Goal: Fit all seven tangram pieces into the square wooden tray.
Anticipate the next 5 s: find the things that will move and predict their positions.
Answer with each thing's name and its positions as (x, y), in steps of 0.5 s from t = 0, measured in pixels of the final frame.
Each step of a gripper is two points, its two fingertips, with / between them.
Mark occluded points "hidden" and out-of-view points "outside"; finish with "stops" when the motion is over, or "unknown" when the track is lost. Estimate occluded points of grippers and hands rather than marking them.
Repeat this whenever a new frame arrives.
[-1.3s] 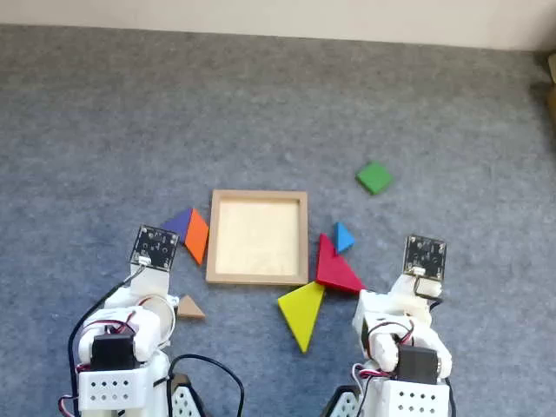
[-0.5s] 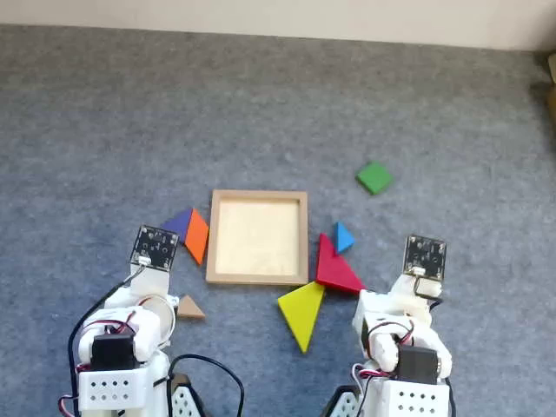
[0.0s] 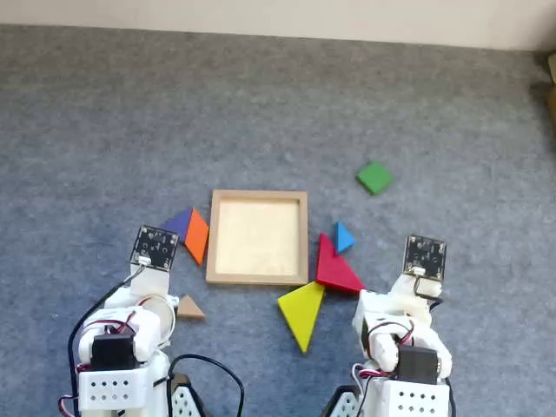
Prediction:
large red triangle: (335, 269) (335, 269) (335, 269) (335, 269) (335, 269) (335, 269) (335, 269) (335, 269) (338, 273) (344, 284) (352, 281)
right gripper: (389, 304)/(398, 306) (393, 298)/(401, 299) (396, 291)/(405, 293) (400, 285)/(408, 287) (382, 252)/(392, 253) (359, 252)/(375, 248) (334, 260)/(359, 251) (313, 265)/(348, 252) (321, 265)/(354, 252) (334, 266)/(358, 258) (343, 260)/(360, 255)

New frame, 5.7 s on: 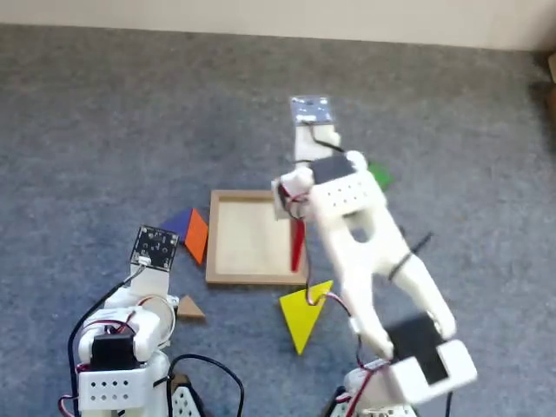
large red triangle: (299, 233) (248, 228) (247, 234) (242, 236) (236, 237) (231, 237) stops
right gripper: (292, 213)/(306, 211) (242, 210)/(255, 208) (239, 215)/(263, 211) (240, 223)/(265, 217) (241, 232)/(266, 224) (246, 244)/(271, 235) (265, 263)/(291, 258) (284, 282)/(311, 281) (291, 294)/(322, 296) (284, 297)/(320, 300) (290, 302)/(323, 306)

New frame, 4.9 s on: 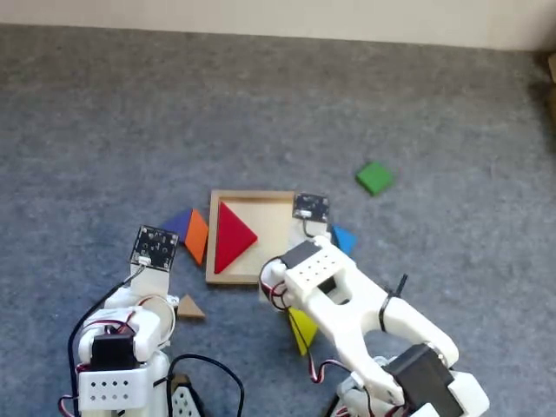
large yellow triangle: (305, 313) (308, 315) (308, 316) (314, 314) (323, 312) (344, 305) hidden (318, 221) (290, 213) hidden hidden
right gripper: (289, 301)/(323, 306) (292, 305)/(323, 309) (293, 307)/(323, 311) (299, 303)/(329, 308) (309, 302)/(338, 305) (329, 296)/(358, 296) (341, 275)/(369, 268) (317, 244)/(337, 224) (287, 230)/(296, 203) (268, 226)/(273, 200) (261, 226)/(265, 200)

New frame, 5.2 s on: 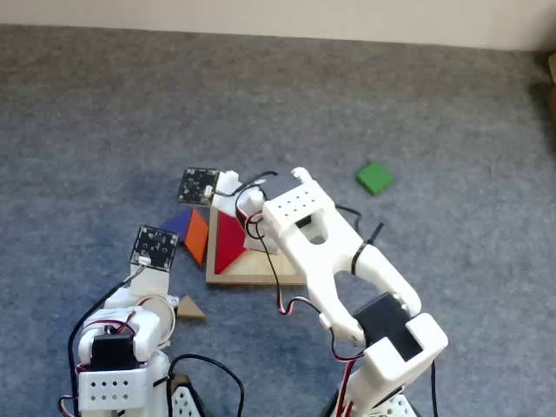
right gripper: (261, 227)/(265, 201) (259, 228)/(267, 200) (266, 223)/(279, 199) (274, 217)/(291, 199) (290, 213)/(311, 199) (321, 213)/(344, 200) (359, 194)/(389, 188) (365, 188)/(395, 179) (365, 187)/(394, 173) stops

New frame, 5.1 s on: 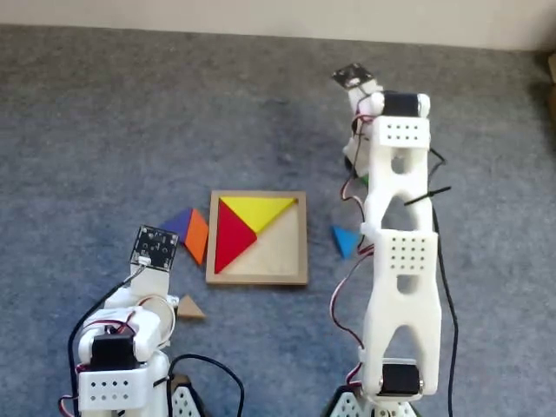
green square: (379, 177) (340, 207) (305, 236) (282, 258) (275, 253) (274, 255) (274, 255) (273, 255) (261, 250) stops
right gripper: (369, 185)/(391, 170) (330, 215)/(351, 200) (295, 244)/(316, 228) (272, 264)/(292, 248) (265, 260)/(286, 244) (262, 262)/(287, 242) (273, 256)/(296, 236) (288, 269)/(306, 248) (273, 263)/(292, 241) (296, 248)/(319, 230) (328, 243)/(357, 229)

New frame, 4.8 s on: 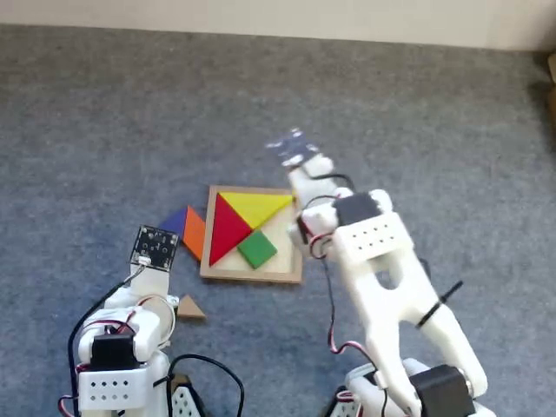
small blue triangle: hidden hidden hidden (345, 240) (349, 242) hidden hidden (249, 239) hidden hidden (233, 262)
right gripper: (319, 238)/(346, 223) (332, 246)/(362, 233) (334, 247)/(363, 233) (335, 246)/(362, 234) (341, 245)/(360, 236) (341, 235)/(358, 227) (298, 246)/(313, 234) (248, 250)/(256, 233) (239, 265)/(243, 247) (236, 270)/(239, 247) (239, 262)/(245, 233)

